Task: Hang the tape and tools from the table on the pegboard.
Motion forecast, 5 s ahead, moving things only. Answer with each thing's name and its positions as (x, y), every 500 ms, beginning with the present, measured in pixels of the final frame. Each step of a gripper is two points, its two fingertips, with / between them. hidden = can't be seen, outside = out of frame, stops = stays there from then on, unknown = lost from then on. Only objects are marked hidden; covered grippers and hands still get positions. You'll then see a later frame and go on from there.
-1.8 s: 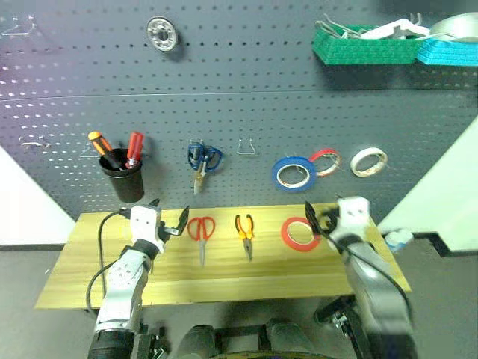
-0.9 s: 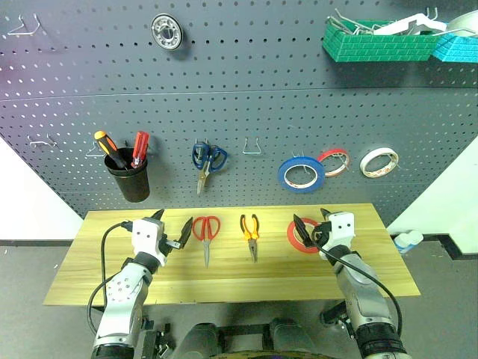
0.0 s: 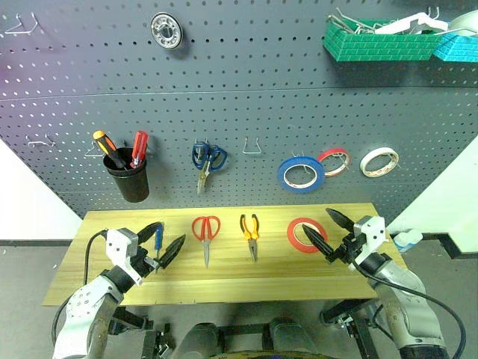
large red tape roll: (307, 235) (307, 235) (309, 235) (310, 236) (302, 233) (307, 234) (309, 234) (308, 233) (310, 228) (311, 224) (312, 219)
orange and black pliers: (250, 236) (251, 236) (252, 237) (253, 237) (246, 236) (251, 235) (252, 234) (251, 233) (252, 228) (252, 224) (252, 221)
red-handled scissors: (206, 236) (206, 236) (208, 236) (209, 236) (202, 236) (206, 235) (208, 234) (206, 233) (206, 228) (205, 224) (205, 221)
blue tape roll: (301, 174) (302, 174) (304, 174) (306, 175) (295, 174) (302, 173) (305, 172) (303, 171) (308, 166) (310, 161) (313, 156)
left gripper: (162, 223)/(185, 234) (163, 232)/(184, 248) (170, 232)/(190, 249) (178, 232)/(195, 251) (183, 230)/(199, 251) (184, 233)/(200, 256) (184, 233)/(201, 255) (184, 230)/(202, 252) (183, 225)/(202, 246) (186, 216)/(207, 236) (183, 218)/(205, 239)
right gripper: (302, 224)/(326, 209) (296, 234)/(314, 212) (309, 235)/(329, 214) (322, 235)/(343, 215) (294, 227)/(313, 208) (284, 234)/(304, 215) (284, 239)/(302, 221) (289, 245)/(305, 227) (288, 248)/(302, 230) (292, 245)/(305, 227) (294, 241)/(305, 224)

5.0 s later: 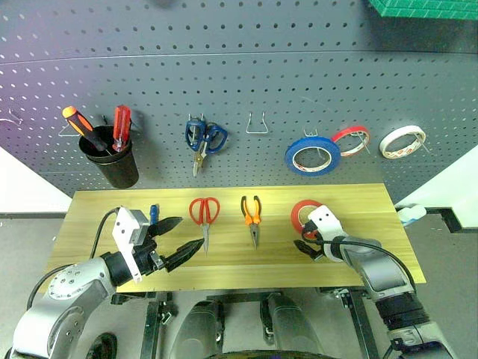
large red tape roll: (312, 219) (313, 217) (313, 218) (309, 222) (309, 222) (313, 214) (332, 209) (355, 200) (355, 180) (345, 172) (337, 172)
orange and black pliers: (252, 221) (252, 219) (253, 218) (253, 218) (253, 221) (252, 229) (251, 232) stops
red-handled scissors: (205, 221) (204, 218) (204, 217) (205, 216) (205, 220) (206, 228) (206, 232) stops
blue tape roll: (313, 156) (314, 154) (316, 154) (317, 153) (314, 158) (306, 167) (303, 170) (297, 171) stops
left gripper: (183, 218)/(205, 239) (178, 224)/(200, 245) (175, 226)/(196, 248) (171, 225)/(193, 246) (172, 216)/(193, 236) (176, 208)/(197, 226) (178, 201)/(199, 219) (182, 197)/(203, 216) (185, 197)/(206, 216) (185, 199)/(206, 218) (184, 203)/(206, 221)
right gripper: (294, 241)/(305, 224) (293, 235)/(304, 219) (296, 232)/(303, 222) (295, 235)/(300, 229) (294, 236)/(301, 230) (296, 225)/(305, 221) (312, 218)/(322, 215) (332, 206)/(343, 205) (331, 187)/(343, 185) (324, 176)/(338, 173) (315, 190)/(335, 182)

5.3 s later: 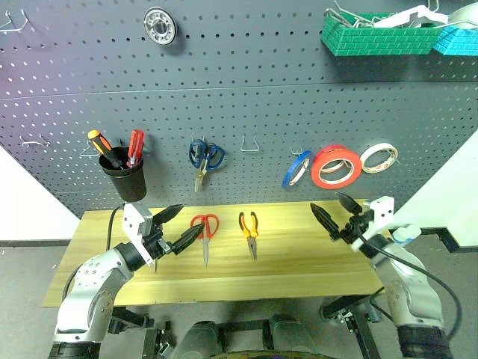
large red tape roll: (336, 168) (342, 171) (351, 174) (352, 174) (356, 170) (362, 168) (363, 166) stops
orange and black pliers: (249, 235) (252, 235) (256, 236) (258, 235) (258, 231) (258, 229) (258, 228) (258, 227) (258, 226) stops
red-handled scissors: (205, 235) (208, 234) (212, 233) (213, 232) (213, 228) (213, 226) (212, 225) stops
blue tape roll: (297, 170) (303, 172) (310, 174) (311, 173) (314, 169) (317, 167) (317, 165) (319, 164) stops
left gripper: (184, 205)/(205, 223) (169, 217)/(192, 233) (153, 228)/(178, 244) (146, 233)/(172, 249) (136, 230)/(163, 246) (124, 222)/(152, 238) (125, 222)/(153, 239) (128, 222)/(157, 239) (128, 224)/(157, 241) (129, 225)/(158, 243) (128, 227)/(156, 245)
right gripper: (311, 203)/(335, 192) (286, 215)/(310, 200) (262, 222)/(284, 204) (249, 235)/(269, 220) (243, 236)/(257, 217) (247, 233)/(257, 213) (241, 227)/(249, 209) (246, 224)/(250, 206) (246, 224)/(249, 206) (247, 223)/(249, 206) (251, 222)/(252, 211)

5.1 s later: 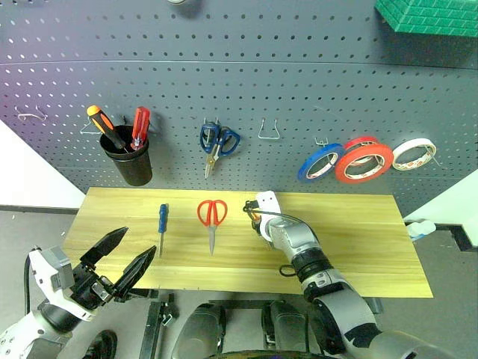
large red tape roll: (364, 163) (369, 164) (360, 165) (348, 167) (345, 169) (343, 167) (340, 167) (340, 166) (340, 166) (343, 163) (347, 159)
orange and black pliers: (261, 224) (267, 223) (269, 211) (268, 189) (263, 157) (257, 123) (252, 107) (251, 102) (254, 100) (255, 101) (255, 110)
red-handled scissors: (212, 222) (213, 222) (210, 224) (207, 229) (207, 231) (205, 232) (204, 232) (205, 231) (205, 231) (204, 229) (204, 226)
blue tape roll: (321, 162) (322, 162) (316, 164) (308, 167) (307, 169) (302, 168) (301, 168) (301, 167) (302, 166) (303, 164) (305, 160)
left gripper: (128, 227)/(156, 245) (134, 219)/(161, 236) (141, 215)/(166, 233) (147, 217)/(169, 234) (151, 206)/(173, 223) (154, 204)/(176, 221) (155, 206)/(178, 223) (155, 210)/(178, 227) (155, 214)/(177, 232) (154, 218)/(178, 237) (155, 217)/(180, 236)
right gripper: (252, 222)/(252, 212) (260, 226)/(267, 219) (261, 213)/(275, 207) (259, 192)/(275, 186) (253, 162)/(270, 156) (246, 129)/(266, 123) (241, 112)/(261, 107) (239, 106)/(260, 101) (241, 104)/(263, 100) (241, 104)/(265, 100) (241, 113)/(264, 108)

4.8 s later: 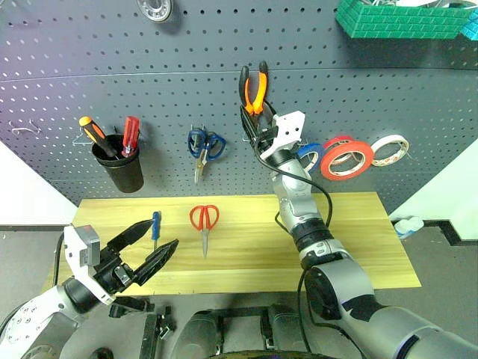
large red tape roll: (347, 160) (349, 158) (347, 156) (349, 156) (353, 157) (349, 161) (347, 165) (339, 167) (333, 167) (329, 164) (336, 158)
orange and black pliers: (255, 102) (256, 122) (255, 125) (256, 124) (258, 124) (256, 128) (255, 132) (252, 135) (248, 137) (242, 134) (244, 128)
blue tape roll: (304, 161) (305, 159) (307, 157) (309, 156) (310, 157) (306, 162) (303, 167) (300, 169) (295, 169) (291, 166) (295, 161)
left gripper: (154, 220)/(178, 239) (157, 214)/(182, 232) (155, 210)/(181, 229) (149, 207)/(177, 227) (150, 202)/(176, 223) (155, 197)/(180, 218) (160, 191)/(184, 211) (170, 196)/(195, 211) (184, 211)/(208, 218) (181, 223)/(205, 224) (181, 227)/(204, 229)
right gripper: (240, 105)/(264, 101) (243, 123)/(264, 118) (233, 128)/(266, 117) (235, 123)/(269, 111) (240, 113)/(273, 100) (246, 105)/(279, 91) (250, 113)/(283, 96) (276, 216)/(294, 191) (294, 231)/(313, 209) (292, 235)/(313, 209) (288, 238)/(311, 209)

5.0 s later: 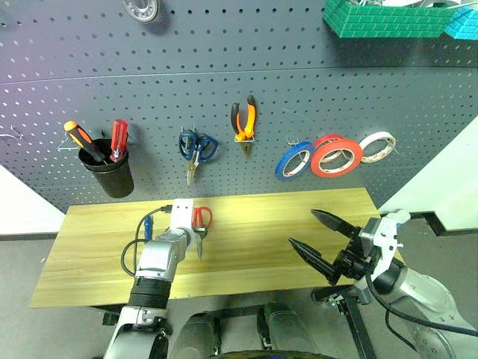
large red tape roll: (336, 158) (339, 154) (340, 154) (340, 154) (341, 154) stops
orange and black pliers: (244, 128) (245, 123) (246, 122) (246, 122) (246, 122) (247, 121) stops
blue tape roll: (295, 161) (297, 157) (298, 157) (297, 157) (298, 157) (299, 156) stops
left gripper: (181, 227)/(204, 229) (186, 228)/(208, 231) (187, 227)/(206, 229) (190, 227)/(200, 228) (189, 228)/(195, 228) (192, 229)/(197, 229) (195, 231)/(200, 232) stops
right gripper: (288, 238)/(311, 209) (284, 238)/(306, 209) (283, 238)/(306, 209) (285, 237)/(309, 207) (283, 241)/(306, 211) (275, 254)/(295, 224) (293, 229)/(309, 204) (287, 224)/(303, 197) stops

